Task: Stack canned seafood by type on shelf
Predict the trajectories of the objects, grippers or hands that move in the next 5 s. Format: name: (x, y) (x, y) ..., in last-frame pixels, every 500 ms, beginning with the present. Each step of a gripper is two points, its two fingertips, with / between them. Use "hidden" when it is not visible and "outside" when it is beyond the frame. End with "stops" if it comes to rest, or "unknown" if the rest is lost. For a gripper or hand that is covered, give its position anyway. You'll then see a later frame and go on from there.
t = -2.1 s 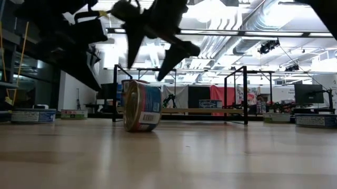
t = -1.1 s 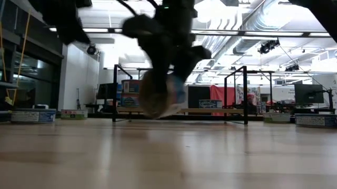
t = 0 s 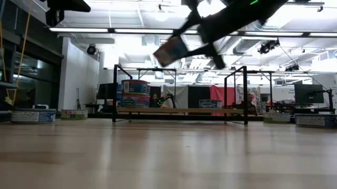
red and blue seafood can: (171, 51) (147, 61) (143, 72) (143, 75) (141, 76) (139, 79) stops
robot's left gripper: (89, 3)/(89, 3) (92, 8)/(92, 8) (92, 9)/(92, 9) (92, 9)/(92, 9) (92, 9)/(92, 9) (92, 9)/(92, 9) (92, 10)/(92, 10) (101, 18)/(101, 18) (107, 22)/(107, 22) (144, 22)/(144, 21) (145, 3)/(145, 3)
robot's right gripper: (168, 44)/(175, 57) (141, 59)/(145, 68) (138, 67)/(142, 75) (137, 65)/(143, 78) (133, 66)/(140, 78) (130, 61)/(136, 75) (169, 69)/(180, 80) (290, 88)/(297, 98) outside outside outside

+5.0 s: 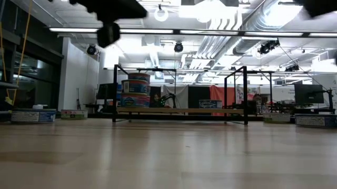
red and blue seafood can: hidden (84, 121) (78, 121) (70, 120) (61, 118) (50, 108) (56, 104) (61, 104) (72, 94) (107, 70) (130, 58)
robot's left gripper: (145, 3)/(145, 3) (58, 12)/(58, 12) (21, 44)/(21, 44) (39, 74)/(39, 74) (50, 94)/(50, 94) (40, 108)/(40, 108) (10, 101)/(10, 101) (20, 55)/(20, 55) (25, 55)/(25, 55) (25, 58)/(25, 58) (25, 68)/(25, 68)
robot's right gripper: outside (112, 111)/(112, 111) (110, 51)/(110, 51) (100, 141)/(100, 141) (100, 136)/(100, 136) (74, 75)/(74, 75) (70, 15)/(70, 15) (69, 30)/(83, 49) (62, 91)/(79, 96) (84, 66)/(90, 65) (128, 50)/(130, 42)

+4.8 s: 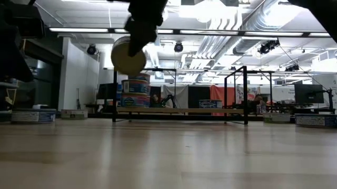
red and blue seafood can: (128, 56) (132, 62) (135, 68) (135, 71) (135, 74) stops
blue and white tuna can: (316, 120) (316, 120) (316, 120) (316, 120) (316, 120) (316, 120) (316, 120) (316, 120) (315, 120) (308, 121) (238, 122)
robot's left gripper: (24, 68)/(24, 68) (25, 69)/(25, 69) (24, 71)/(24, 71) (24, 71)/(24, 71) (24, 74)/(24, 74) (20, 53)/(20, 53) (21, 45)/(21, 45) (50, 34)/(50, 34) outside outside outside
robot's right gripper: (131, 53)/(134, 47) (141, 58)/(141, 50) (137, 66)/(138, 58) (135, 71)/(137, 61) (131, 74)/(133, 65) (144, 63)/(146, 63) (283, 93)/(282, 93) (324, 101)/(324, 101) (309, 105)/(309, 105) (295, 117)/(295, 117) (236, 113)/(236, 113)

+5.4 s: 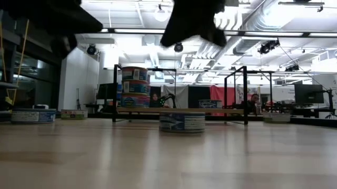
blue and white tuna can: (182, 122) (182, 122) (175, 122) (170, 122) (165, 122) (161, 121) (154, 117) (145, 111) (137, 106) (142, 117) (142, 120)
robot's left gripper: (100, 16)/(100, 16) (157, 71)/(157, 71) (162, 102)/(162, 102) (156, 109)/(156, 109) (147, 90)/(147, 90) (145, 99)/(145, 99) (141, 106)/(141, 106) (130, 112)/(130, 112) (129, 112)/(129, 112) (129, 110)/(129, 110) (135, 91)/(135, 91)
robot's right gripper: (163, 49)/(163, 49) (220, 98)/(220, 98) (200, 116)/(200, 116) (180, 105)/(180, 105) (192, 104)/(192, 104) (193, 117)/(193, 117) (178, 121)/(178, 121) (157, 93)/(157, 93) (154, 90)/(154, 90) (149, 84)/(149, 84) (152, 80)/(152, 80)

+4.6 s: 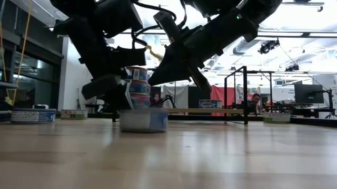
blue and white tuna can: (144, 120) (142, 120) (142, 120) (142, 120) (139, 116) (129, 108) (131, 107) (135, 107) (137, 107) (138, 107) (159, 85)
robot's left gripper: (132, 109)/(132, 109) (135, 83)/(135, 83) (124, 83)/(124, 83) (127, 91)/(127, 91) (125, 109)/(125, 109) (113, 120)/(113, 120) (113, 120)/(113, 120) (94, 42)/(94, 42) outside outside outside
robot's right gripper: (149, 84)/(149, 84) (157, 85)/(157, 85) (172, 111)/(172, 111) (167, 122)/(167, 122) (160, 115)/(160, 115) (146, 85)/(146, 85) (145, 83)/(145, 83) (140, 51)/(141, 53) (140, 78)/(148, 84) (142, 109)/(150, 109) (161, 64)/(165, 65)

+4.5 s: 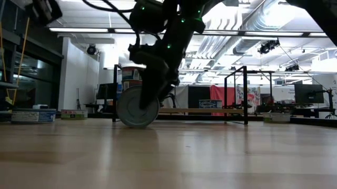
blue and white tuna can: (138, 107) (159, 85) (180, 63) (196, 58) (205, 79) (208, 92) (212, 97) (215, 96) (211, 98) (210, 100) (207, 91)
robot's left gripper: outside outside outside outside (111, 1)/(111, 1) (115, 1)/(115, 1) (115, 1)/(115, 1) (115, 2)/(115, 2) (114, 4)/(114, 4) (112, 10)/(112, 10) (112, 11)/(112, 11)
robot's right gripper: (142, 109)/(150, 109) (161, 64)/(165, 65) (204, 48)/(210, 50) (198, 59)/(202, 65) (211, 69)/(213, 76) (204, 90)/(207, 97) (205, 93)/(210, 101) (210, 82)/(221, 97) (205, 90)/(216, 105) (205, 92)/(216, 106) (203, 86)/(205, 91)

